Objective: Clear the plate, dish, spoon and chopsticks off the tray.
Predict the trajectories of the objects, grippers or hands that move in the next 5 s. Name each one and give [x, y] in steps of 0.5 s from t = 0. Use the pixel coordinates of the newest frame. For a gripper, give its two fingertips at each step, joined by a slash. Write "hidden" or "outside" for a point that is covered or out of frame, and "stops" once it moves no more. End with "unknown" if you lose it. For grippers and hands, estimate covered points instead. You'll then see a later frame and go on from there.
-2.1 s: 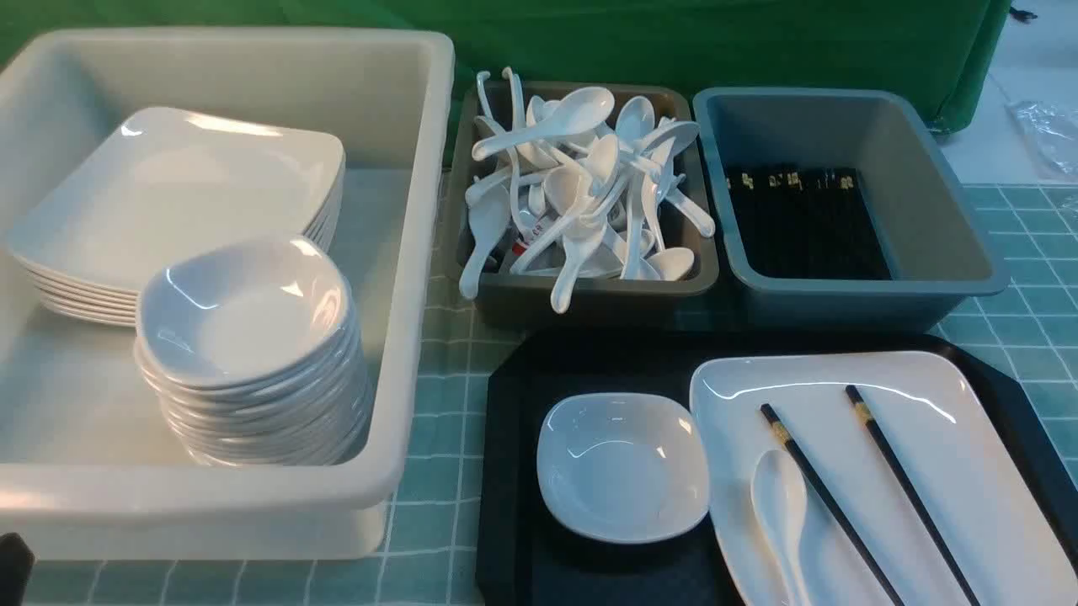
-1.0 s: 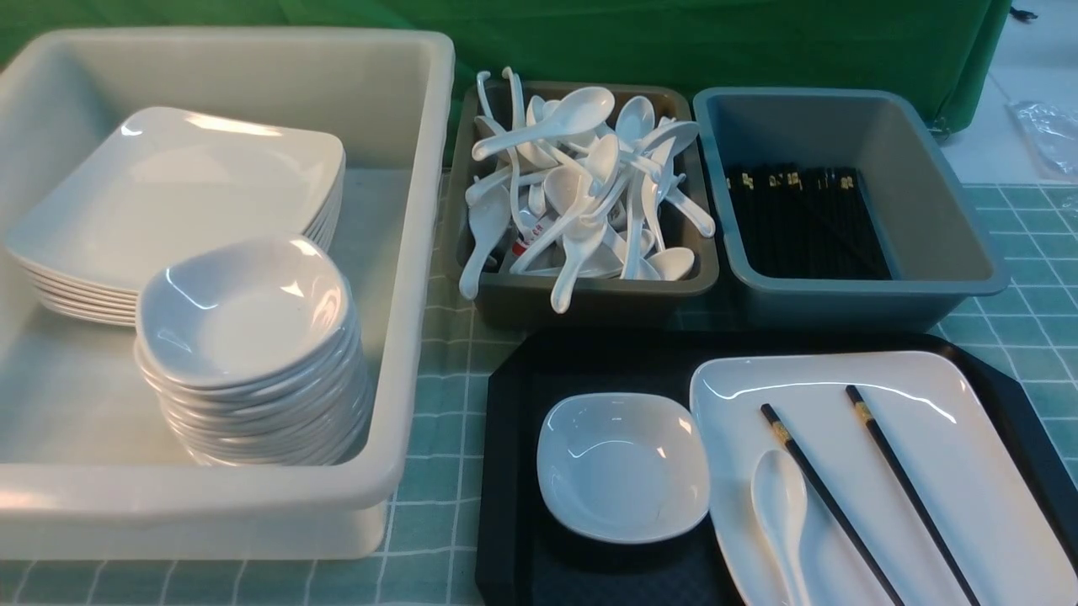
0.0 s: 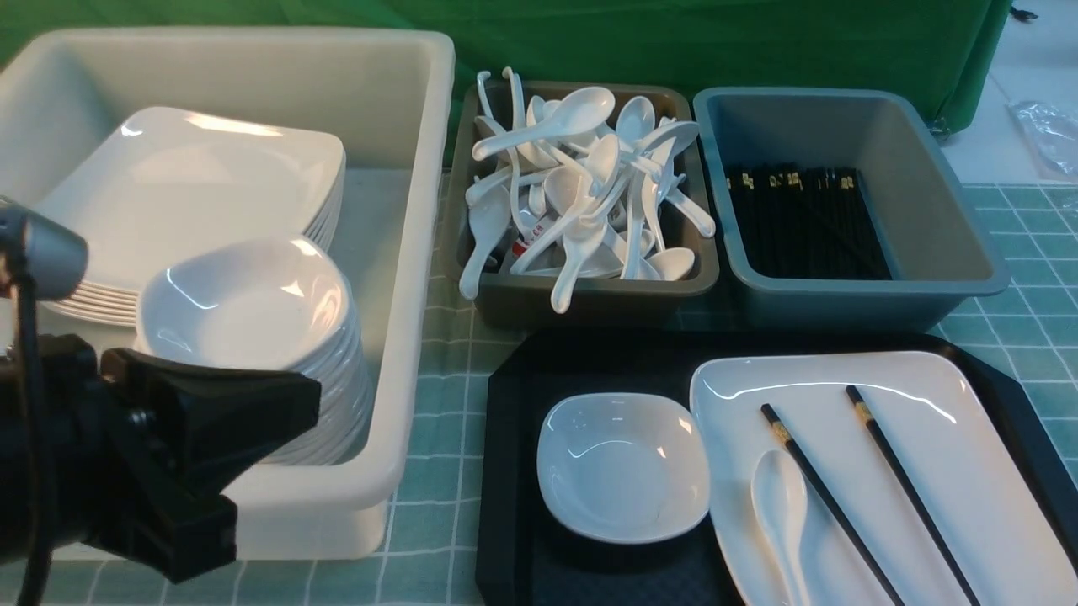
black chopstick with gold band: [837, 512] [837, 512] [837, 512] [839, 510] [843, 507] [856, 505] [909, 508] [900, 280] [851, 187] [837, 222] [837, 222]
black chopstick with gold band: [915, 498] [915, 498] [915, 498] [905, 499] [890, 499] [885, 501] [921, 506] [906, 280] [874, 188] [875, 224] [880, 225]
robot's left gripper: [295, 395]/[297, 397] [292, 382]/[294, 383] [263, 381]/[266, 383] [262, 379]/[265, 381] [262, 379]/[265, 381] [263, 381]/[265, 383] [256, 362]/[259, 364] [188, 196]/[191, 198] [245, 248]/[248, 250] [270, 291]/[272, 294] [275, 301]/[278, 303]
robot's right gripper: outside [1073, 543]/outside [903, 542]/[981, 509] [851, 557]/[930, 521] [834, 543]/[911, 507] [846, 511]/[874, 499] [899, 524]/[916, 516] [870, 168]/[888, 165] [817, 134]/[843, 137] [882, 164]/[916, 161] [784, 567]/[848, 549]

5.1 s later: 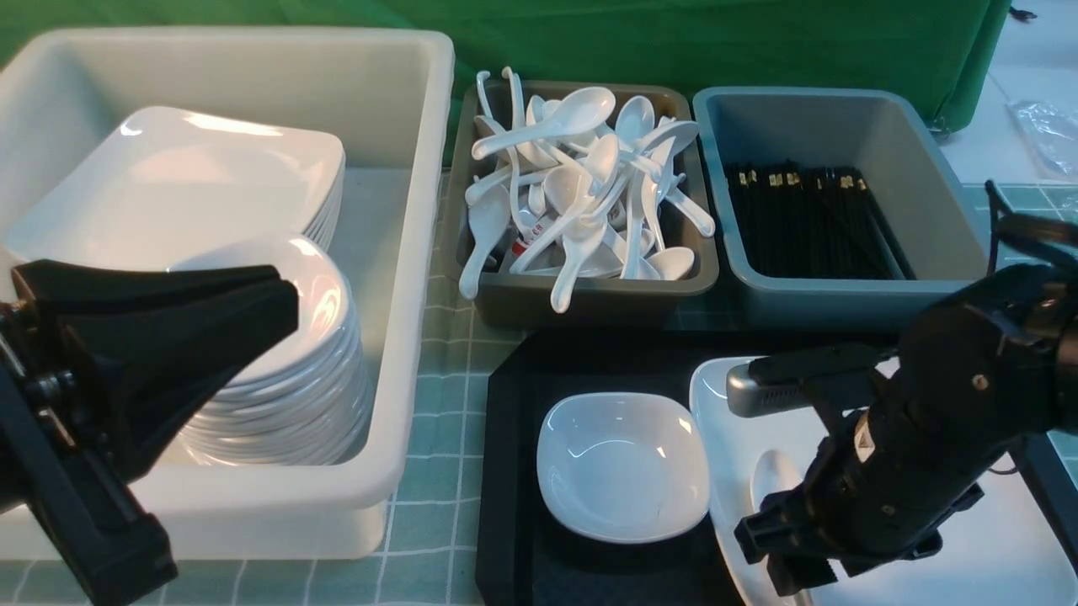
white soup spoon: [783, 527] [778, 526] [759, 452] [700, 143] [652, 128] [633, 176] [628, 192] stops
large white square plate: [881, 492] [881, 492] [881, 492] [881, 492] [881, 492] [881, 492] [881, 492] [881, 492] [881, 492] [875, 484] [873, 464]
robot's left gripper: [275, 301]/[278, 303] [282, 314]/[285, 316] [282, 313]/[285, 316] [234, 240]/[237, 243] [231, 243]/[234, 246] [233, 249]/[236, 252] [252, 279]/[255, 282] [279, 325]/[282, 328] stops
robot's right gripper: [774, 576]/[837, 559] [751, 561]/[794, 550] [767, 551]/[797, 538] [663, 113]/[694, 109] [625, 143]/[651, 142] [617, 143]/[660, 141] [678, 95]/[721, 82] [826, 468]/[853, 446] outside/[786, 558] outside/[785, 571] [784, 590]/[797, 570]

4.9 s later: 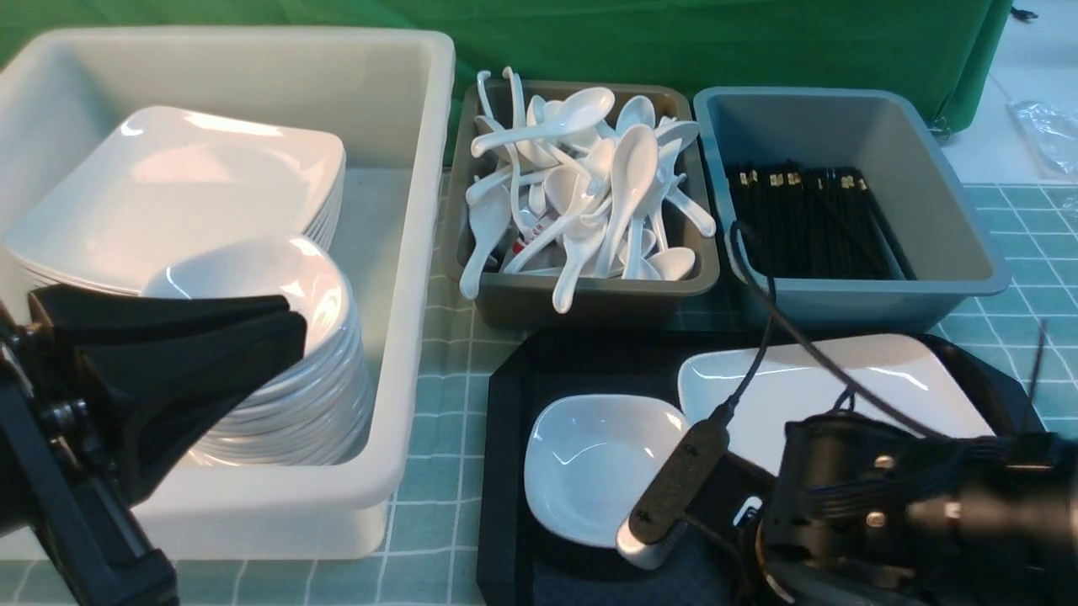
large white square plate: [867, 475] [893, 421] hidden hidden [194, 123] [172, 165] [179, 190] stops
robot's left gripper: [281, 328]/[284, 332] [263, 306]/[265, 309] outside outside outside outside outside outside [308, 462]/[310, 466] [575, 551]/[575, 563] [631, 499]/[629, 565]
robot's right gripper: outside/[789, 581] [829, 449]/[836, 441] [296, 26]/[299, 14] [192, 167]/[193, 158] [233, 204]/[234, 196] [225, 213]/[227, 189] [222, 220]/[234, 156] [327, 96]/[345, 64] [682, 88]/[686, 85] [1076, 529]/outside outside

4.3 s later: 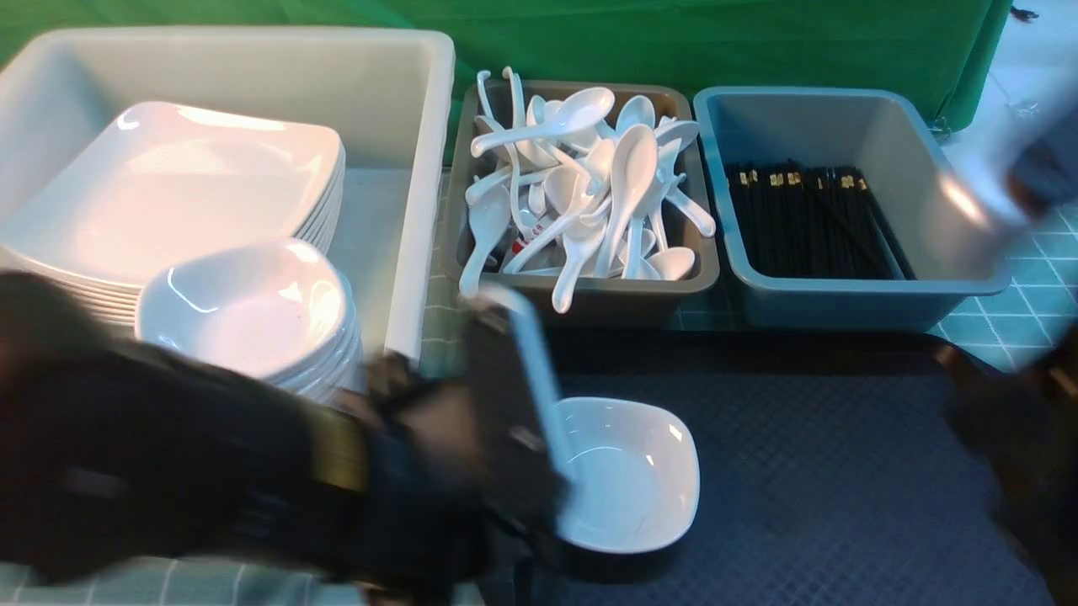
small white dish: [611, 475] [611, 475] [611, 475] [608, 414] [449, 278] [224, 233] [238, 288] [239, 306] stops
robot's left gripper: [502, 531]/[503, 535] [621, 513]/[619, 570] [633, 512]/[633, 555] [682, 538]/[683, 541] [307, 288]/[308, 292] [261, 306]/[263, 309] [263, 295]/[291, 343] [121, 214]/[152, 238] [107, 417]/[108, 418] [161, 488]/[163, 490] [161, 488]/[163, 490]
robot's right gripper: [963, 421]/[966, 419] outside outside outside outside outside outside outside outside outside outside

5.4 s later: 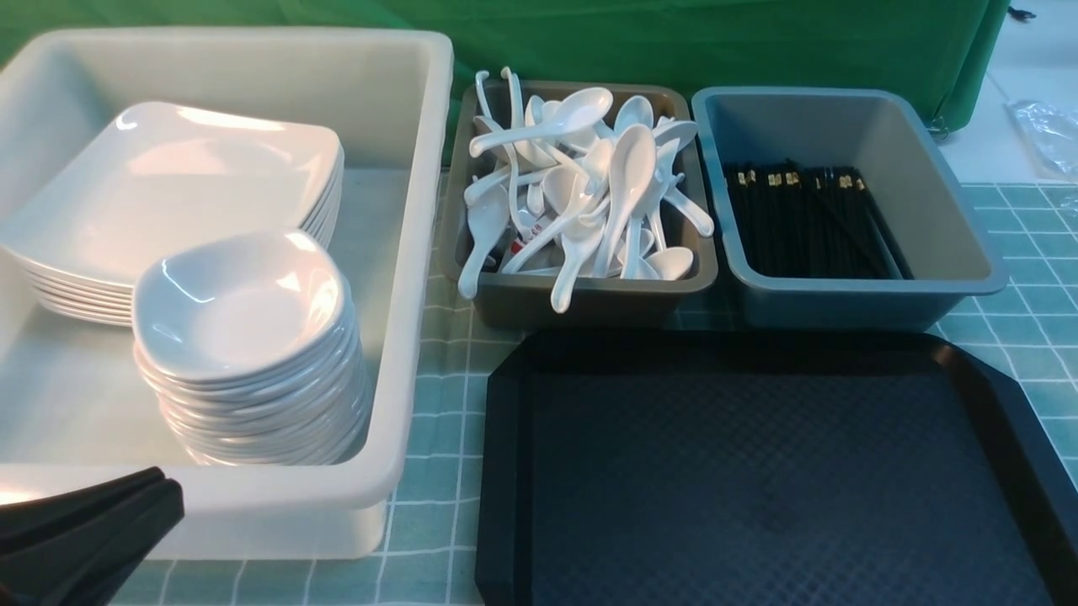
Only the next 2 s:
robot's left gripper: [161, 488]/[163, 490] [161, 488]/[163, 490] [117, 440]/[119, 441] [18, 564]/[21, 564] [13, 548]/[16, 548]

